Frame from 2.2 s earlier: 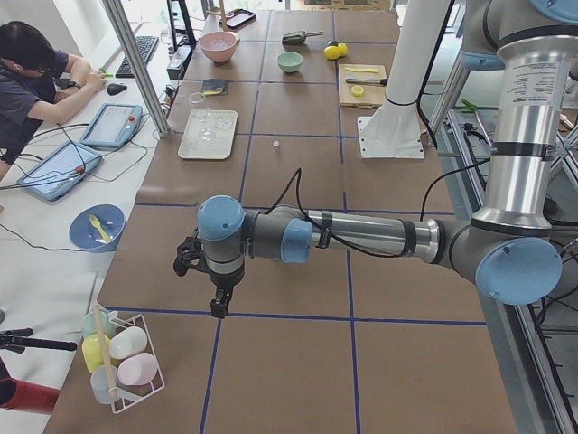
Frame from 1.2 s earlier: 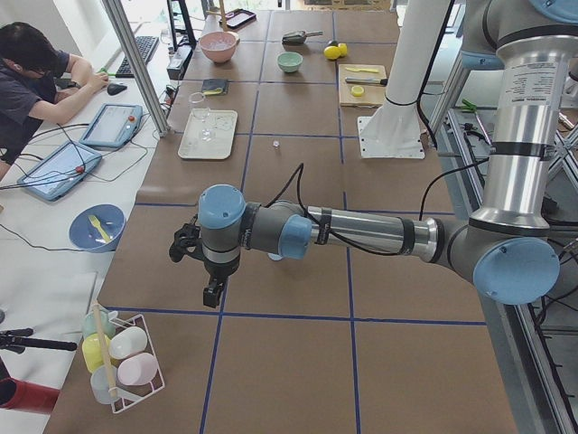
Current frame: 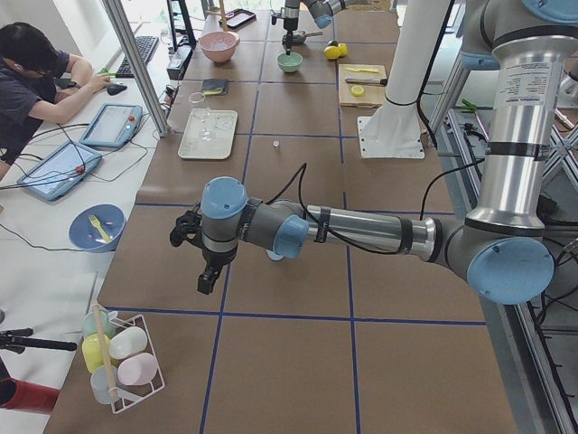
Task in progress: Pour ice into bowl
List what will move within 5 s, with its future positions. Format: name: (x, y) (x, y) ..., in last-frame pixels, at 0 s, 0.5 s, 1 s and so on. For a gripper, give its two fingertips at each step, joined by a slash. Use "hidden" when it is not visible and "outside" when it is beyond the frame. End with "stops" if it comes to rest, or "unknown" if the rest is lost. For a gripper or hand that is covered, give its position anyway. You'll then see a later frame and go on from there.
green bowl: (290, 62) (290, 62) (291, 60) (290, 52) (287, 53) (288, 73) (288, 93) (286, 114) (279, 138) (276, 154) (276, 159)
robot's left gripper: (209, 289)/(225, 261) (211, 288)/(227, 261) (212, 279)/(228, 253) (242, 268)/(254, 242) (272, 255)/(281, 229) (286, 252)/(291, 227) (293, 251)/(295, 226) (297, 252)/(298, 228) (297, 251)/(298, 228) (295, 254)/(295, 232) (290, 257)/(290, 236)
robot's right gripper: (288, 55)/(289, 49) (292, 61)/(292, 56) (293, 60)/(293, 59) (291, 51)/(291, 51) (288, 40)/(288, 40) (291, 55)/(291, 54) (297, 80)/(297, 80) (294, 113)/(294, 112) (285, 140)/(285, 139) (282, 148)/(282, 147) (281, 153)/(287, 143)

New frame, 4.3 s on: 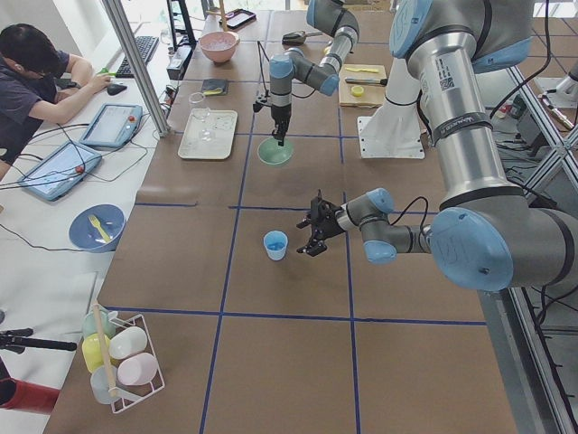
light blue cup: (275, 245) (275, 245) (275, 245) (275, 245) (275, 245) (273, 242) (266, 233) (259, 224) (254, 204) (253, 183) (255, 170)
robot's left gripper: (297, 251)/(297, 229) (292, 257)/(292, 235) (288, 259)/(289, 237) (283, 260)/(284, 239) (276, 261)/(276, 241) (273, 261)/(274, 240) (269, 259)/(269, 240) (257, 244)/(259, 229) (246, 215)/(250, 202) (241, 188)/(247, 179) (243, 173)/(249, 169)
robot's right gripper: (281, 145)/(282, 145) (282, 152)/(286, 145) (281, 152)/(288, 141) (283, 149)/(290, 137) (284, 146)/(291, 134) (286, 135)/(294, 124) (288, 130)/(295, 119) (286, 128)/(293, 117) (289, 111)/(296, 102) (291, 99)/(296, 90) (290, 98)/(293, 88)

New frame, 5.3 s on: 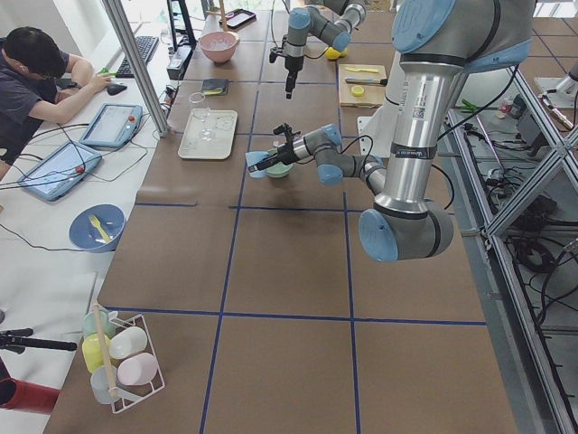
light blue cup: (256, 164) (258, 161) (260, 159) (262, 157) (263, 158) (264, 158) (265, 158) (265, 157) (265, 155) stops
robot's left gripper: (251, 169)/(257, 166) (255, 163)/(261, 164) (254, 158)/(259, 165) (254, 152)/(259, 164) stops

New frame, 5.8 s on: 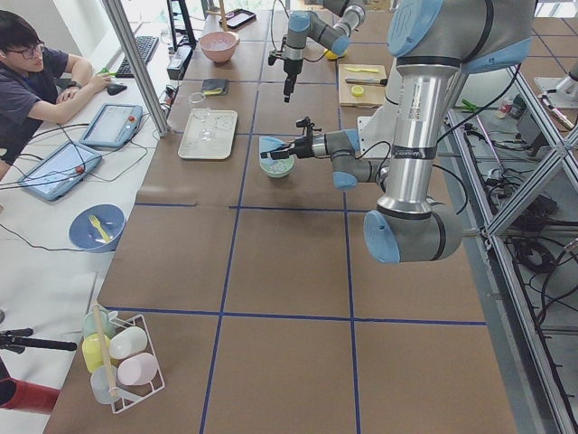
light blue cup: (270, 149) (274, 177) (277, 203) (276, 218) (276, 232) (276, 239) (276, 240) stops
robot's left gripper: (261, 157)/(266, 152) (265, 182)/(270, 172) (269, 214)/(273, 201) (268, 243)/(272, 227) (269, 248)/(272, 233) (268, 253)/(271, 237) (269, 255)/(274, 234) (271, 253)/(275, 231) (272, 252)/(277, 230) stops
robot's right gripper: (287, 102)/(291, 93) (287, 102)/(291, 94) (285, 108)/(289, 99) (280, 121)/(285, 112) (281, 135)/(287, 125) (284, 138)/(289, 128) (282, 143)/(287, 132) (280, 145)/(286, 134) (277, 152)/(283, 141) (279, 157)/(284, 147) (283, 155)/(284, 154)

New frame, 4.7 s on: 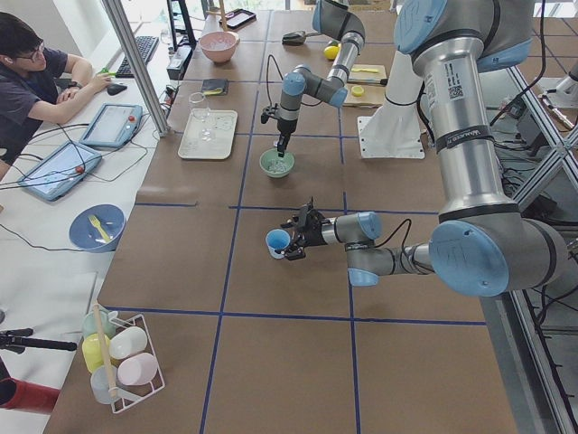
green bowl: (276, 163) (277, 154) (278, 145) (278, 132) (280, 103) (281, 75) (289, 56) (291, 51) (290, 54) stops
robot's left gripper: (275, 250)/(281, 227) (271, 247)/(277, 224) (260, 242)/(269, 220) (234, 239)/(246, 219) (216, 244)/(231, 226) (208, 244)/(225, 226) (201, 245)/(219, 227) (203, 248)/(220, 229) (203, 250)/(219, 231) (203, 251)/(219, 232) (205, 258)/(222, 238)
robot's right gripper: (281, 156)/(284, 151) (284, 155)/(284, 155) (284, 151)/(284, 151) (282, 125)/(282, 125) (276, 88)/(276, 88) (280, 67)/(281, 66) (292, 49)/(292, 49) (295, 46)/(296, 46) (292, 50)/(292, 49) (288, 51)/(289, 46) (285, 40)/(285, 32)

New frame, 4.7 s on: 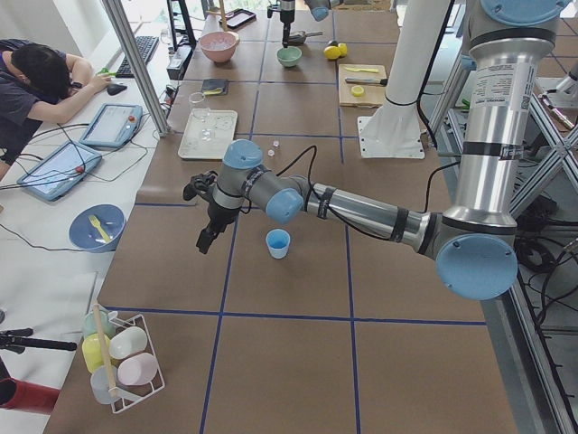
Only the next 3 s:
robot's left gripper: (203, 252)/(220, 233) (205, 264)/(222, 243) (213, 285)/(230, 258) (236, 320)/(249, 288) stops
robot's right gripper: (287, 49)/(288, 42) (284, 31)/(284, 22) (286, 6)/outside (289, 3)/outside stops

